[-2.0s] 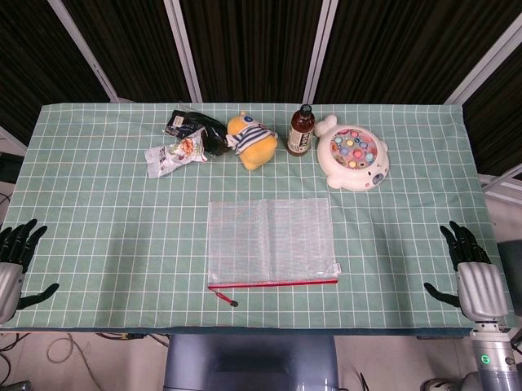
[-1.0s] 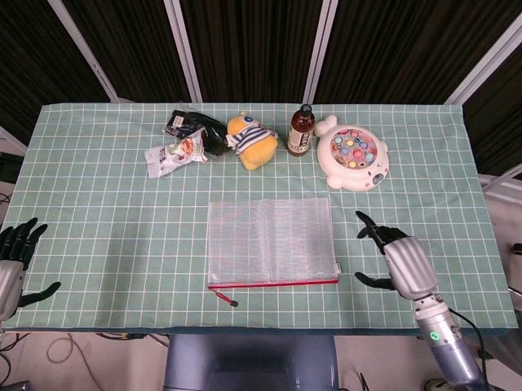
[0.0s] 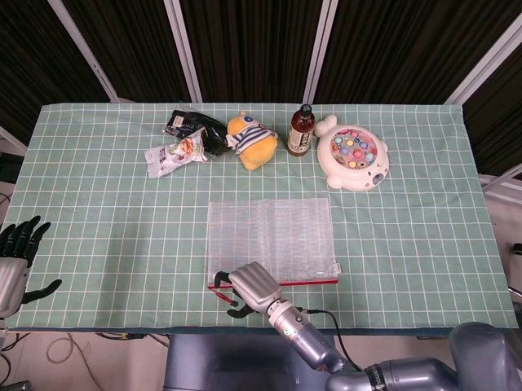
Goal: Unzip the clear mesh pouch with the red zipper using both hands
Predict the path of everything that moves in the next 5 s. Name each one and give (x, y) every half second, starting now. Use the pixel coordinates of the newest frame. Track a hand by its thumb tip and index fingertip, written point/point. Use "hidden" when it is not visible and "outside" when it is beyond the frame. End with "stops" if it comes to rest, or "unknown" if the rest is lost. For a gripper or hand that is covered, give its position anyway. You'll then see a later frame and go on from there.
clear mesh pouch with red zipper: (272, 243) (272, 243) (272, 243) (272, 243) (272, 243) (272, 244) (272, 244) (273, 242) (276, 235) (277, 230) (276, 230)
left robot hand: (60, 281)/(50, 223) (61, 280)/(51, 222) (62, 280)/(51, 222) (62, 280)/(51, 222) (61, 280)/(50, 222) (61, 279)/(49, 222) (62, 279)/(49, 221) (63, 279)/(49, 220) (86, 258)/(80, 202) (142, 226)/(148, 188) (188, 225)/(201, 197)
right robot hand: (228, 312)/(216, 287) (222, 314)/(214, 291) (223, 305)/(222, 292) (224, 302)/(225, 292) (226, 300)/(227, 294) (228, 299)/(228, 294) (229, 294)/(228, 289) (229, 276)/(227, 271) (226, 246)/(225, 241) (220, 231)/(219, 226) (217, 231)/(215, 226)

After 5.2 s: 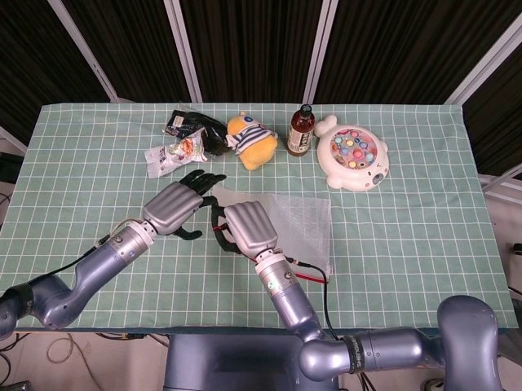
clear mesh pouch with red zipper: (276, 230) (276, 231) (277, 231) (277, 231) (277, 231) (276, 230) (272, 224) (267, 217) (261, 211) (258, 203) (258, 199)
left robot hand: (201, 233)/(216, 204) (208, 240)/(223, 215) (214, 239)/(224, 219) (217, 236)/(223, 225) (219, 235)/(222, 228) (218, 232)/(221, 226) (218, 219)/(220, 215) (218, 208)/(220, 203) (219, 200)/(221, 195) (204, 194)/(204, 189) (186, 203)/(187, 198)
right robot hand: (217, 231)/(215, 226) (217, 231)/(217, 226) (220, 231)/(219, 226) (220, 231)/(219, 226) (220, 231)/(219, 226) (222, 230)/(220, 225) (236, 228)/(234, 223) (251, 228)/(250, 222) (262, 229)/(261, 224) (291, 216)/(291, 211) (332, 198)/(332, 193)

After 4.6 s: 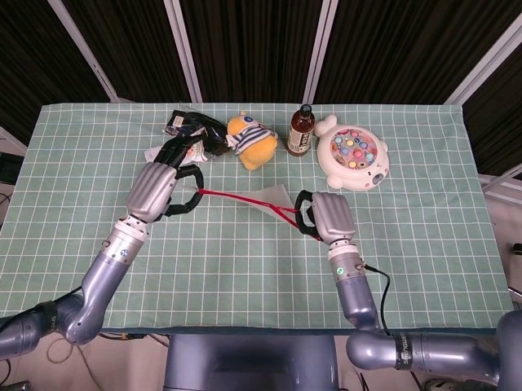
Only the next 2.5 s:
clear mesh pouch with red zipper: (258, 202) (258, 199) (256, 198) (272, 232) (279, 246) (279, 246)
left robot hand: (200, 193)/(201, 188) (183, 205)/(184, 200) (177, 209)/(178, 203) (182, 222)/(187, 195) (164, 242)/(171, 197) (102, 270)/(102, 215)
right robot hand: (298, 213)/(298, 208) (341, 194)/(341, 189) (359, 187)/(358, 182) (359, 197)/(372, 157) (367, 213)/(383, 157) (396, 255)/(409, 195)

